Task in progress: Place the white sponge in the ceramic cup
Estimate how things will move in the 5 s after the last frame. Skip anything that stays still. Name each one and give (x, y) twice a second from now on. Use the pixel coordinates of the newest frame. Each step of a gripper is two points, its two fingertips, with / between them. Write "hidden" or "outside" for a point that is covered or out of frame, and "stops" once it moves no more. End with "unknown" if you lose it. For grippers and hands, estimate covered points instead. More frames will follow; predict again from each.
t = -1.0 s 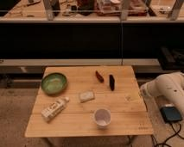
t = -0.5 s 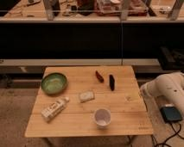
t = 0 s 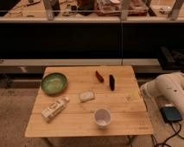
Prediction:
robot's right gripper: (144, 91)/(128, 99) (144, 91)/(128, 99) (144, 91)/(129, 99) (133, 87)/(120, 100) (126, 87)/(114, 102) (115, 82)/(105, 98) (110, 80)/(101, 97) (102, 81)/(95, 98) (95, 80)/(91, 99) (89, 84)/(87, 102) (88, 86)/(87, 103)

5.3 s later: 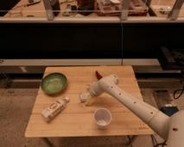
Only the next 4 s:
white sponge: (87, 96) (87, 94) (93, 91) (101, 88) (108, 91) (109, 101) (106, 111) (103, 116) (100, 117)
robot's right gripper: (87, 86)/(87, 102) (87, 88)/(86, 97) (91, 88)/(91, 92) (100, 87)/(100, 92) (109, 90)/(110, 95) (111, 101)/(111, 107) (106, 109)/(107, 116) (102, 112)/(103, 124) (101, 105)/(104, 130)

